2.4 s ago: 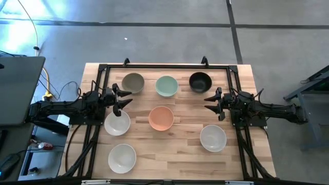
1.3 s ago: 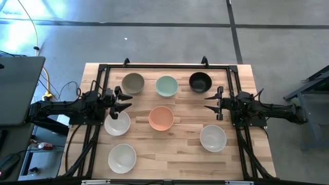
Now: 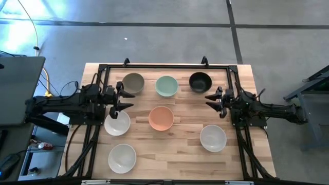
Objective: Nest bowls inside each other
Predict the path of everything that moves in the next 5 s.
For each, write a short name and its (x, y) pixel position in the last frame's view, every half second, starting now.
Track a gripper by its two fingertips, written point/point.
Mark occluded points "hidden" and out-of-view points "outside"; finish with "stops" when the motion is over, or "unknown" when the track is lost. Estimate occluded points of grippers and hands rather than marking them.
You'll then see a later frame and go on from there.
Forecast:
robot's left gripper: (136, 97)/(134, 105) (139, 94)/(136, 102) (143, 95)/(140, 102) (141, 76)/(144, 83) (134, 69)/(138, 75) (125, 71)/(130, 75) (117, 78)/(122, 79) (119, 78)/(125, 79) stops
robot's right gripper: (205, 102)/(204, 97) (207, 99)/(206, 95) (217, 92)/(214, 87) (218, 92)/(215, 88) (210, 90)/(208, 85) (199, 88)/(199, 82) (193, 86)/(194, 80) (193, 86)/(193, 81) (193, 87)/(193, 81) (193, 90)/(193, 85) (193, 90)/(193, 84)

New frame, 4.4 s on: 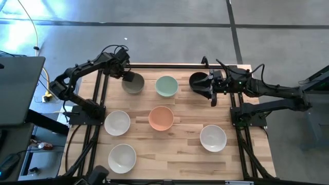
gray bowl: (133, 84) (133, 84) (133, 84) (134, 84) (135, 85) (136, 88) (135, 85) (139, 84) (146, 90) (153, 100) (160, 111)
robot's left gripper: (120, 78)/(126, 79) (120, 78)/(126, 80) (122, 80)/(127, 82) (123, 81)/(126, 82) (125, 80)/(125, 81) (128, 83)/(128, 83) (127, 81)/(127, 81) (131, 74)/(131, 74) (139, 82)/(139, 82) (148, 91)/(148, 91) (154, 101)/(154, 101)
robot's right gripper: (193, 90)/(193, 84) (193, 90)/(193, 84) (193, 89)/(193, 84) (193, 89)/(193, 84) (193, 89)/(193, 84) (193, 90)/(193, 84) (193, 90)/(193, 84) (193, 91)/(193, 86) (199, 90)/(200, 84) (207, 85)/(209, 80) (208, 86)/(210, 81)

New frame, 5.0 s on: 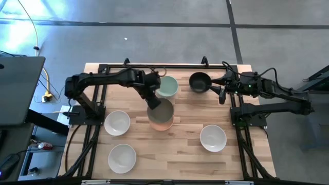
gray bowl: (160, 111) (163, 113) (163, 113) (162, 116) (163, 118) (164, 118) stops
robot's left gripper: (154, 101)/(154, 101) (157, 102)/(158, 102) (158, 101)/(158, 101) (157, 104)/(157, 104) (159, 107)/(159, 107) (160, 106)/(161, 108) (160, 105)/(161, 108) (161, 106)/(161, 106) stops

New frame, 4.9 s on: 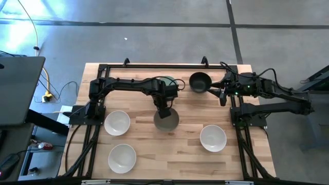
mint green bowl: (167, 86) (167, 86) (167, 86) (167, 86) (167, 86) (167, 86) (167, 87) (169, 88) (167, 90) (165, 93) (163, 95)
robot's left gripper: (163, 108)/(163, 108) (164, 106)/(165, 109) (164, 100)/(165, 104) (158, 80)/(160, 84) (152, 74)/(155, 77) (152, 74)/(155, 77) (156, 84)/(159, 87) stops
robot's right gripper: (207, 90)/(209, 86) (207, 90)/(209, 86) (207, 90)/(209, 86) (207, 90)/(209, 86) (206, 90)/(209, 87) (198, 88)/(201, 85) (197, 90)/(200, 87) stops

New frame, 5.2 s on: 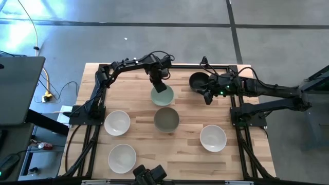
mint green bowl: (162, 96) (159, 94) (161, 91) (165, 99) (166, 108) (167, 117) (167, 119) stops
robot's left gripper: (157, 86)/(157, 86) (155, 85)/(155, 85) (157, 78)/(157, 78) (162, 86)/(162, 86) (164, 96)/(164, 96) (166, 105)/(166, 105) (164, 106)/(164, 106) (164, 108)/(164, 108) (165, 103)/(166, 108) (154, 100)/(154, 104) (132, 102)/(132, 107)
robot's right gripper: (197, 91)/(200, 87) (197, 91)/(200, 87) (204, 87)/(206, 82) (215, 83)/(217, 78) (215, 83)/(217, 78) (215, 84)/(217, 79) (215, 84)/(217, 79) (215, 84)/(217, 79) (215, 84)/(217, 79) (215, 87)/(217, 82) (215, 87)/(217, 82)

